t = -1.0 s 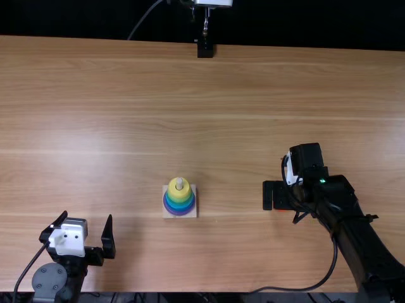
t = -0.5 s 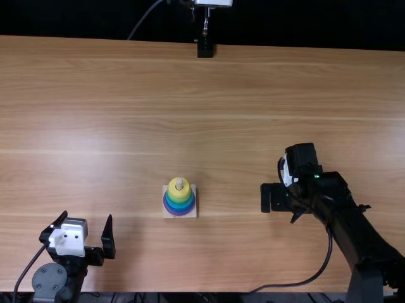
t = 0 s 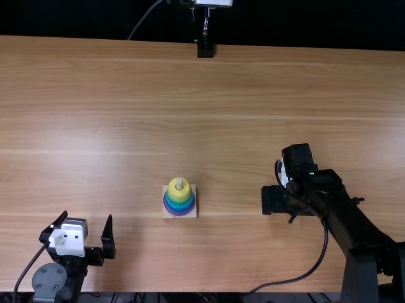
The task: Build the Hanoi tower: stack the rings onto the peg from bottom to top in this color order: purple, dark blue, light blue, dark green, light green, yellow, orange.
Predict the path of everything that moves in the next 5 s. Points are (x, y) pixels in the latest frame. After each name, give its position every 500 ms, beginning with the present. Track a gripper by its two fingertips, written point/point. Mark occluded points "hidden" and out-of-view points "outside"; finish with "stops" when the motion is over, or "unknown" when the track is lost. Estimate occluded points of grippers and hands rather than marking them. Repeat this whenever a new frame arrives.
robot's right gripper: (264, 204)/(295, 204) (271, 204)/(288, 203) (263, 175)/(280, 173) (227, 177)/(245, 169) (190, 183)/(207, 172) (174, 186)/(191, 174) (170, 189)/(186, 177) (169, 189)/(185, 177) (168, 192)/(187, 178) (156, 187)/(186, 166) (213, 135)/(253, 123)

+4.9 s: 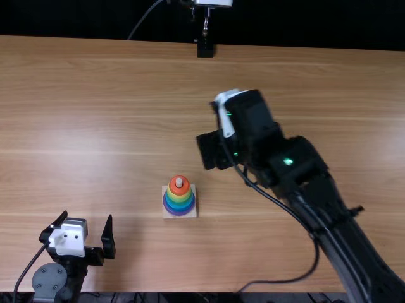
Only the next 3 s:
robot's right gripper: (196, 143)/(234, 129) (277, 137)/(321, 135) (302, 196)/(347, 196) (298, 211)/(341, 212) stops

